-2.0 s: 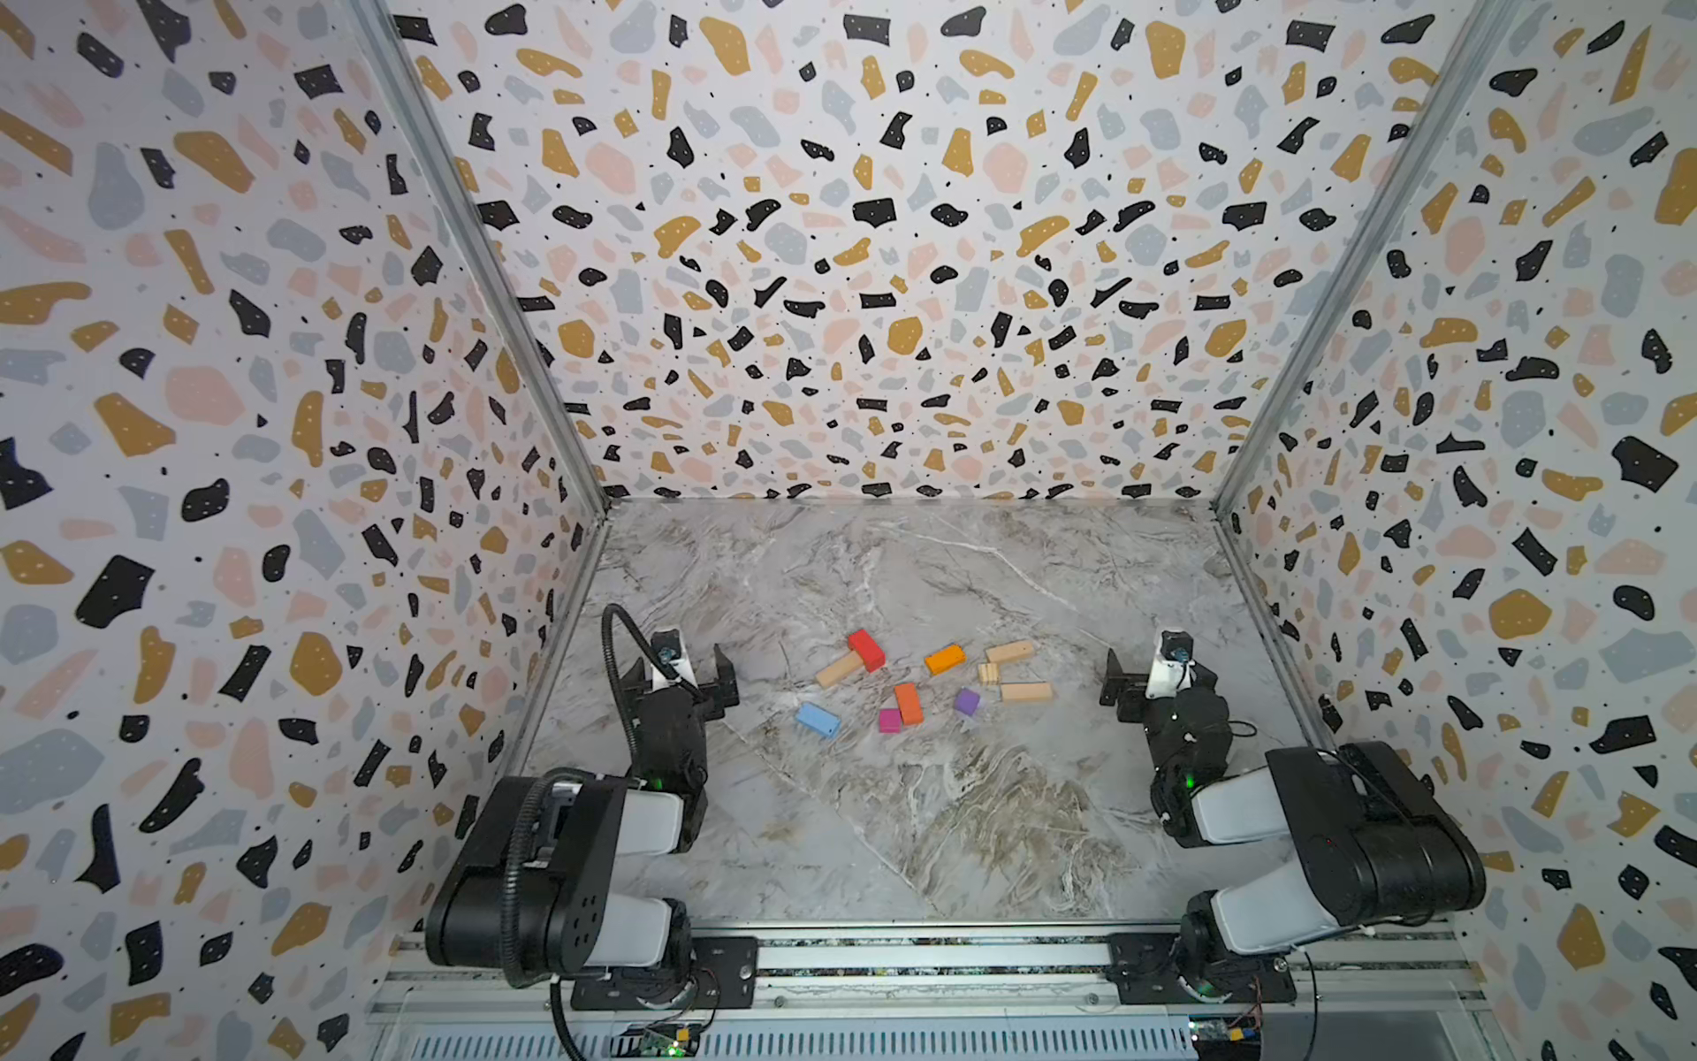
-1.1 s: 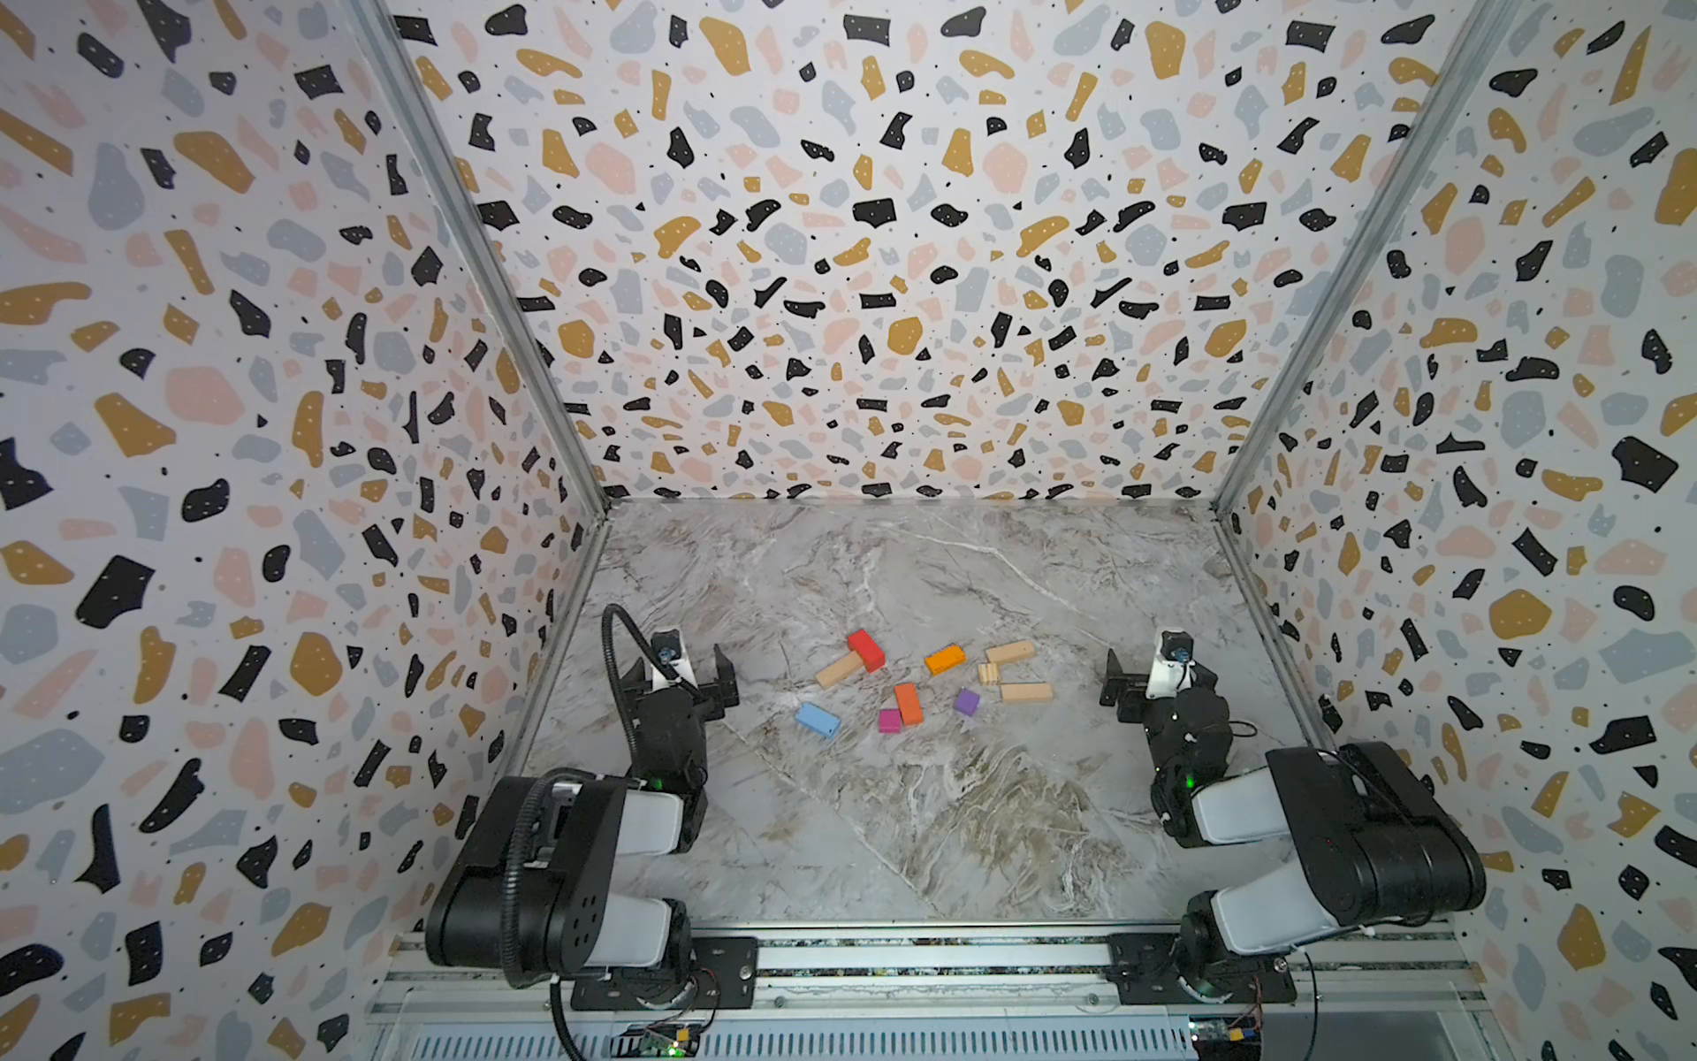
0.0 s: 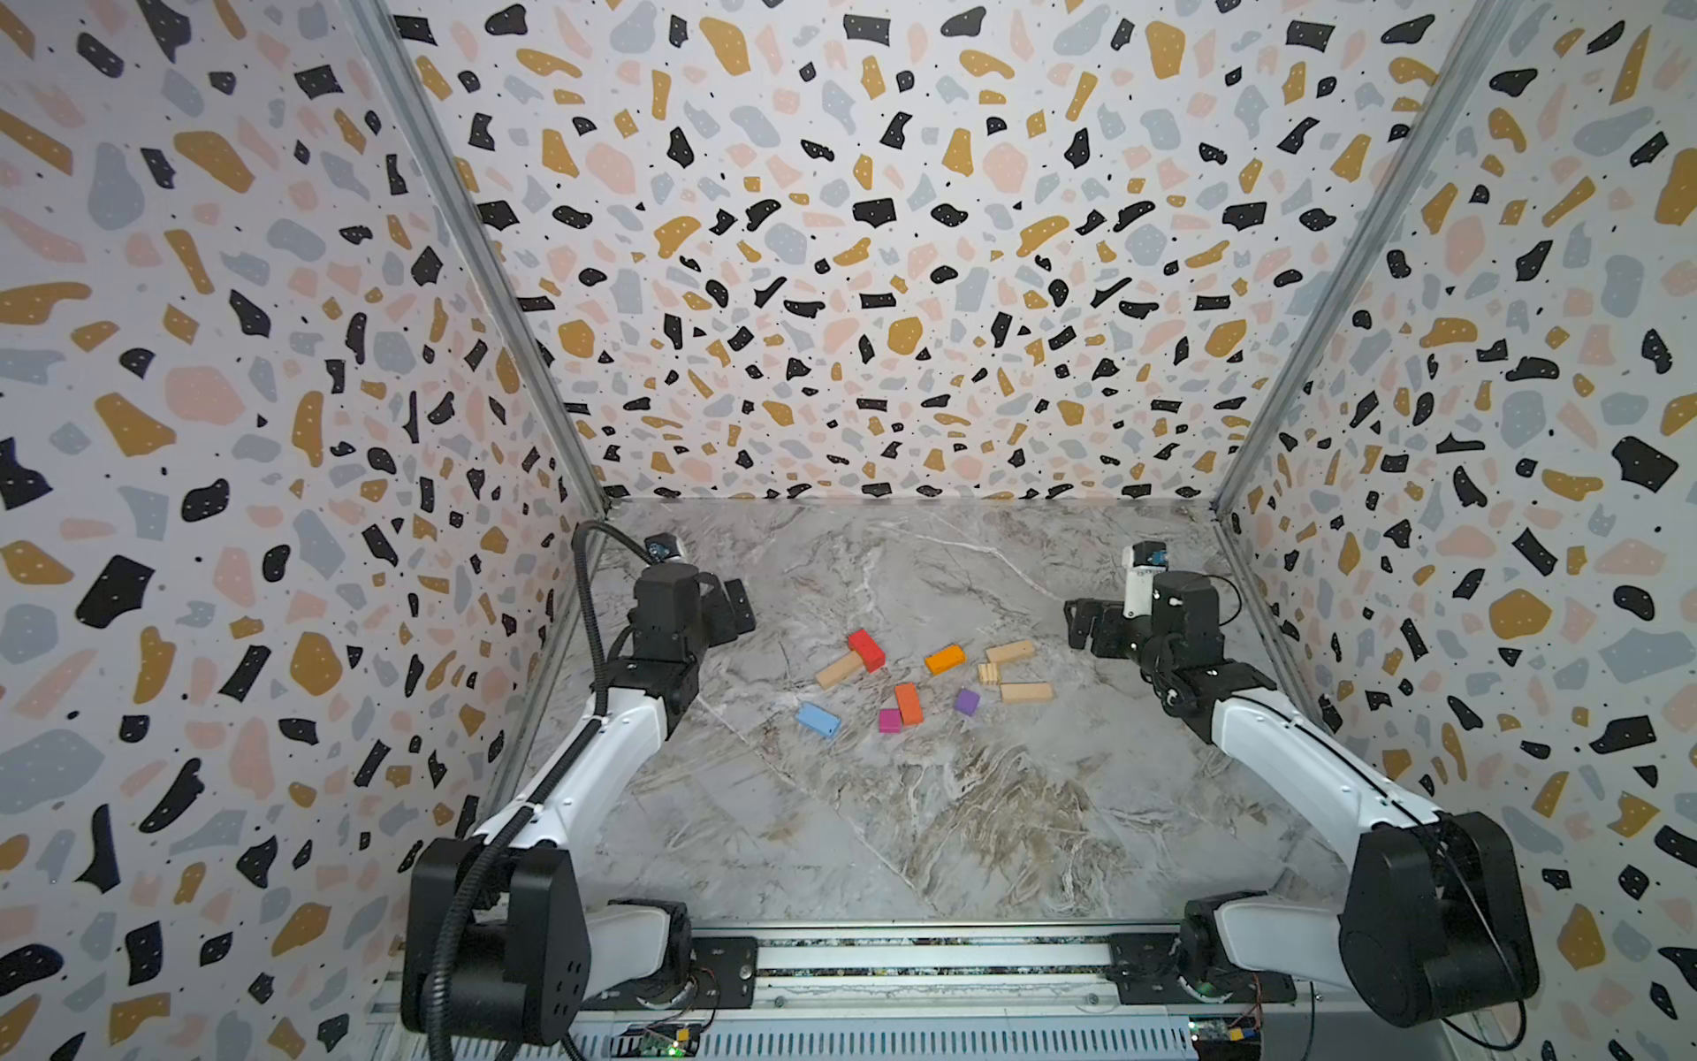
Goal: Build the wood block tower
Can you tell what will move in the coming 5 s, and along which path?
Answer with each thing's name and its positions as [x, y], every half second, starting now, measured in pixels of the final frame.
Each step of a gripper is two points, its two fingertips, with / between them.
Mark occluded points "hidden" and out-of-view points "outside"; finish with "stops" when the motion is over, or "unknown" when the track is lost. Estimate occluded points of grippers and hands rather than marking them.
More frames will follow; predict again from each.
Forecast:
robot's left gripper: [670, 607]/[738, 589] [736, 640]/[800, 631] [762, 646]/[823, 643] [773, 644]/[830, 643] stops
robot's right gripper: [1065, 607]/[1125, 611] [1016, 643]/[1077, 644] [1013, 654]/[1072, 659] [989, 677]/[1046, 675] [995, 686]/[1054, 681] [996, 685]/[1049, 681] [998, 686]/[1052, 682] [982, 663]/[1024, 661] [975, 677]/[1005, 675] [955, 681]/[977, 678] [949, 666]/[984, 661]

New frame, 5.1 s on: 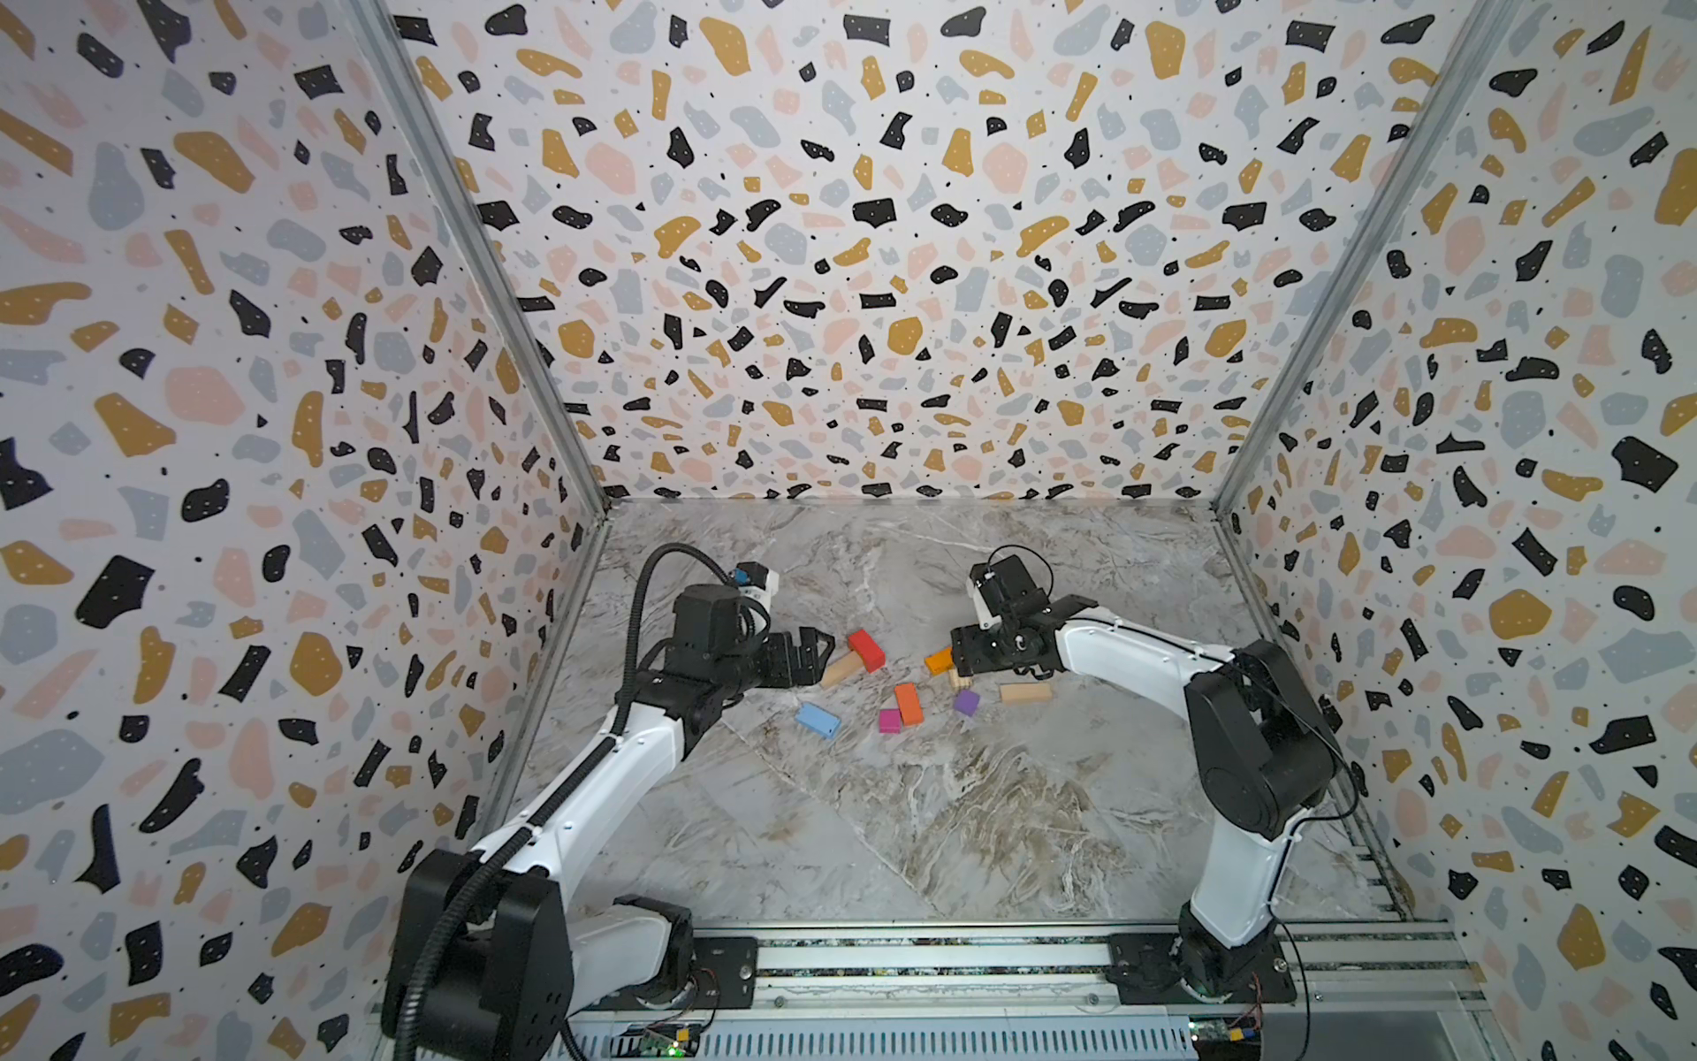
robot's right gripper: [954, 656]/[996, 650] [976, 641]/[1030, 633] [981, 649]/[1033, 641] [984, 653]/[1030, 646] [986, 650]/[1031, 647] [993, 653]/[1039, 657] [994, 656]/[1039, 656] [992, 661]/[1042, 660] [989, 661]/[1049, 660] [1001, 681]/[1059, 679] [994, 692]/[1054, 691]

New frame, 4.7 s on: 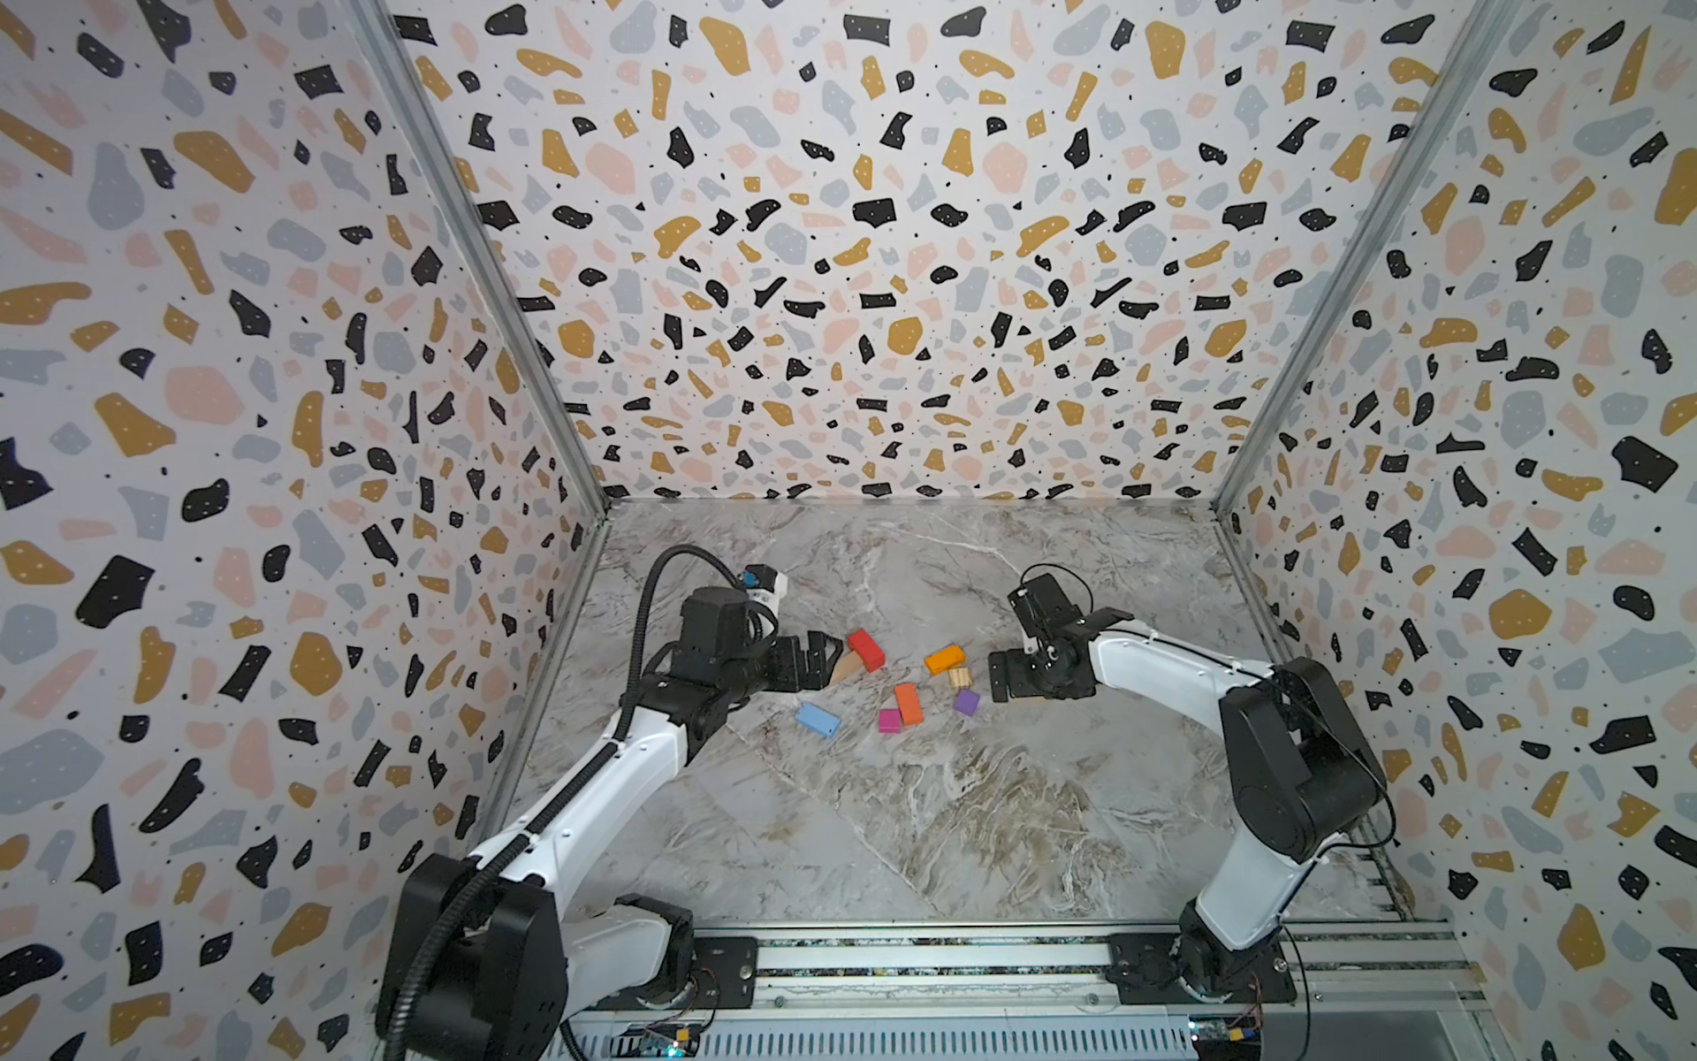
robot's right gripper: [996, 687]/[1057, 685] [994, 695]/[1051, 694] [998, 695]/[1045, 695] [993, 683]/[1039, 682] [997, 680]/[1043, 680] [997, 679]/[1044, 678] [997, 676]/[1044, 675] [997, 676]/[1044, 675] [993, 674]/[1046, 674] [990, 673]/[1048, 673] [962, 659]/[1021, 650]

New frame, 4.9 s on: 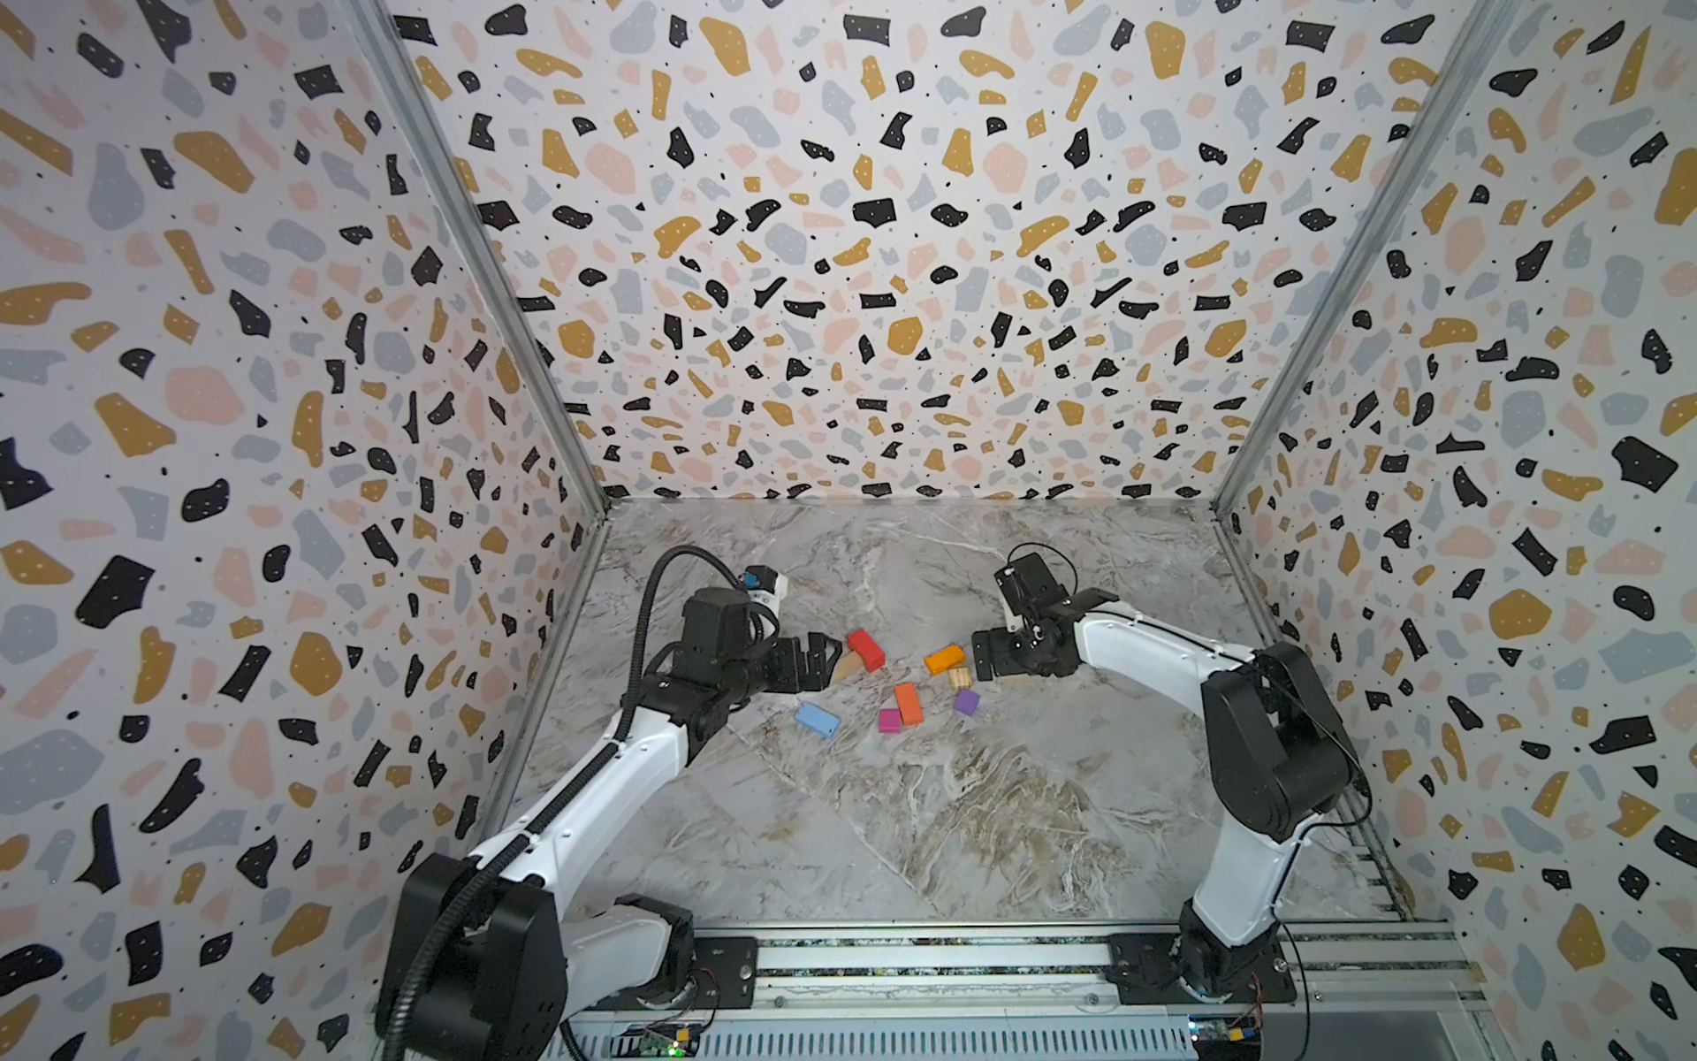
robot's left gripper: [781, 647]/[841, 648] [760, 643]/[819, 637] [744, 642]/[802, 629] [745, 641]/[802, 628] [745, 641]/[802, 628] [745, 640]/[802, 628] [745, 640]/[802, 628] [746, 640]/[803, 628] [766, 641]/[821, 631] [793, 653]/[847, 646] [801, 658]/[853, 652]
robot's right gripper: [977, 665]/[1036, 660] [903, 665]/[953, 651] [841, 694]/[884, 681] [824, 693]/[868, 677] [815, 682]/[863, 659] [817, 689]/[859, 653] [817, 687]/[848, 654] [837, 681]/[874, 656] [886, 643]/[932, 632] [961, 695]/[1011, 689] [1000, 714]/[1050, 711]

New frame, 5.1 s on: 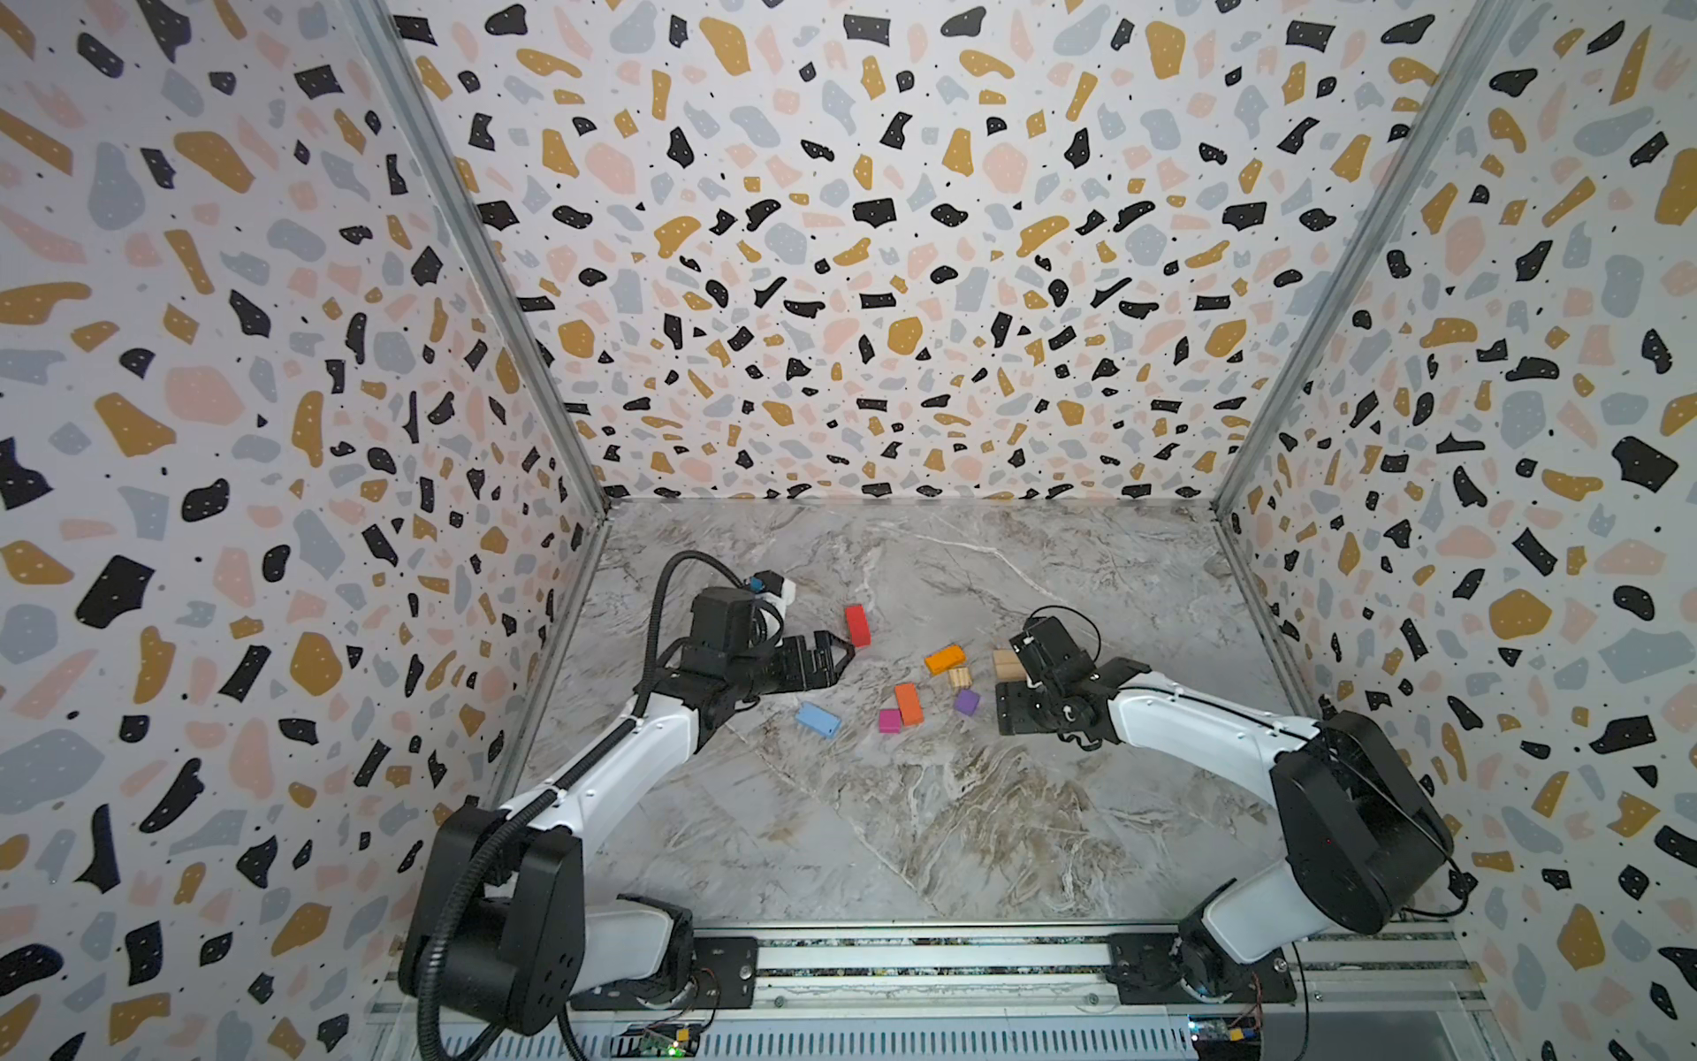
robot's right gripper: [1000, 712]/[1050, 709] [1003, 708]/[1051, 707] [1001, 694]/[1049, 693] [1000, 690]/[1047, 689] [998, 688]/[1045, 687] [998, 688]/[1045, 686] [996, 688]/[1047, 687] [993, 687]/[1048, 686] [992, 687]/[1052, 687] [989, 668]/[1047, 665] [955, 670]/[1003, 661]

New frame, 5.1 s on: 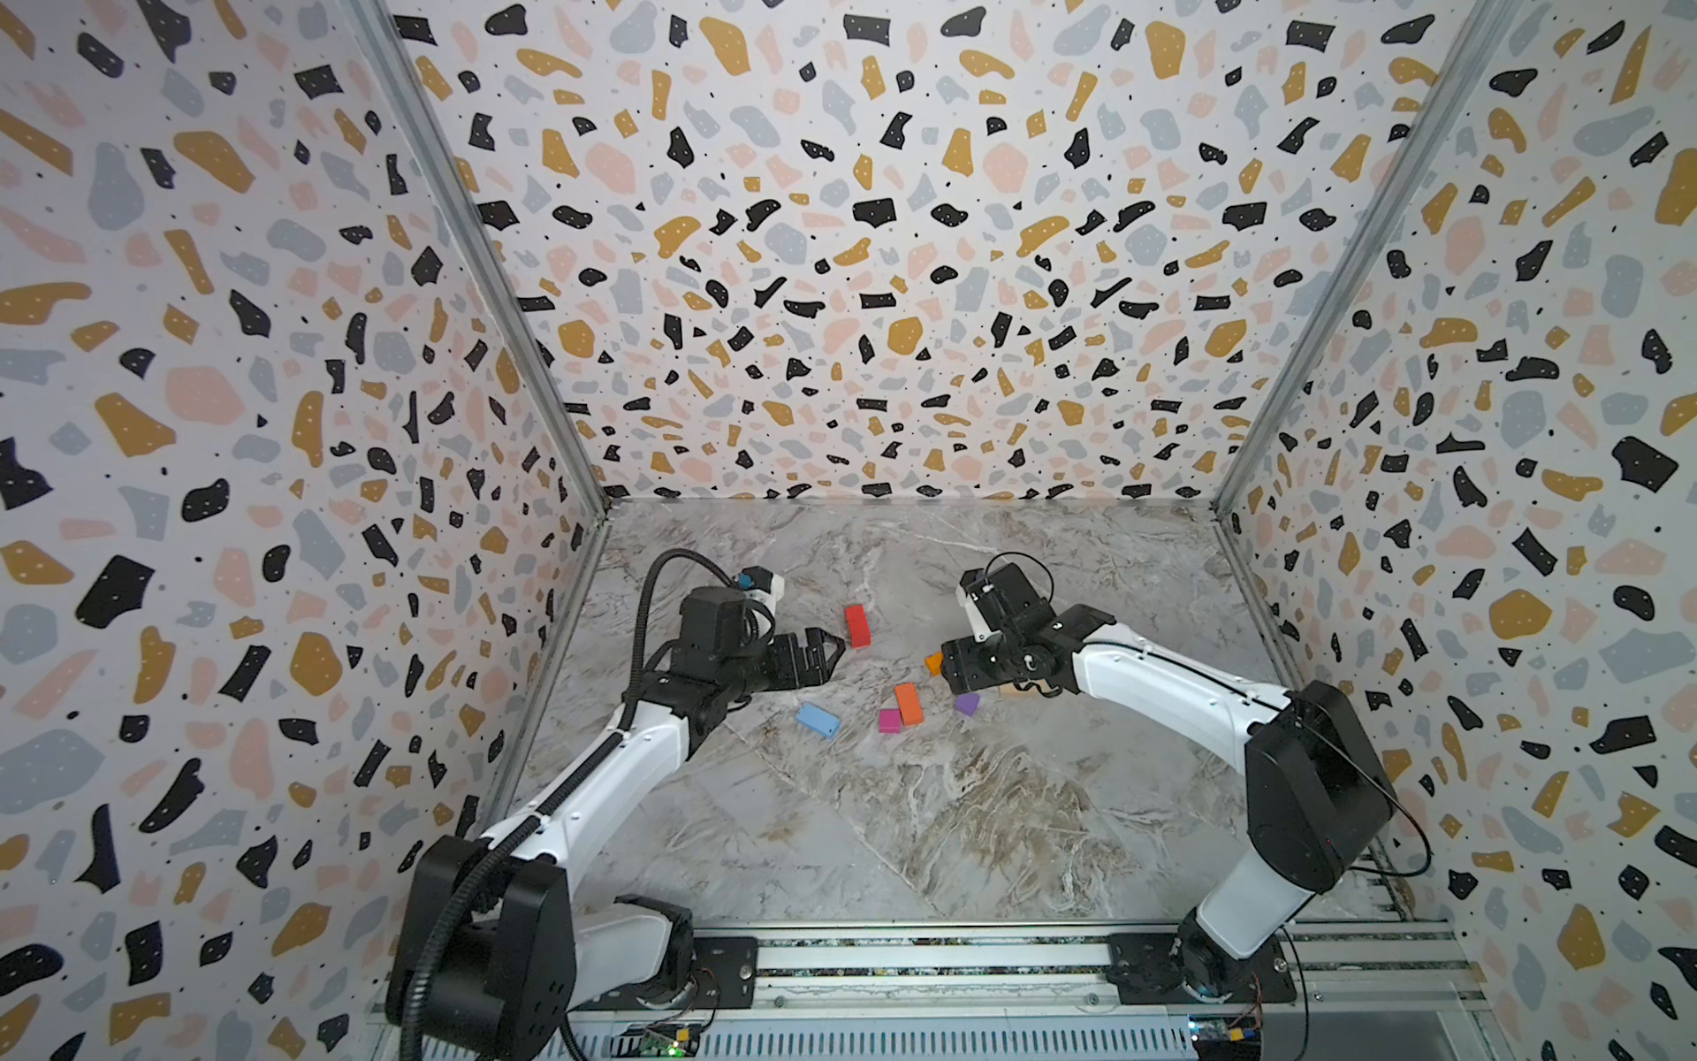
robot's right gripper: [943, 671]/[989, 661] [910, 705]/[946, 693] [903, 714]/[932, 705] [898, 715]/[926, 706] [903, 716]/[925, 709] [907, 713]/[926, 707] [917, 688]/[936, 682] [956, 669]/[976, 665] [998, 671]/[1018, 669] [1018, 674]/[1038, 673] [1021, 670]/[1040, 669]

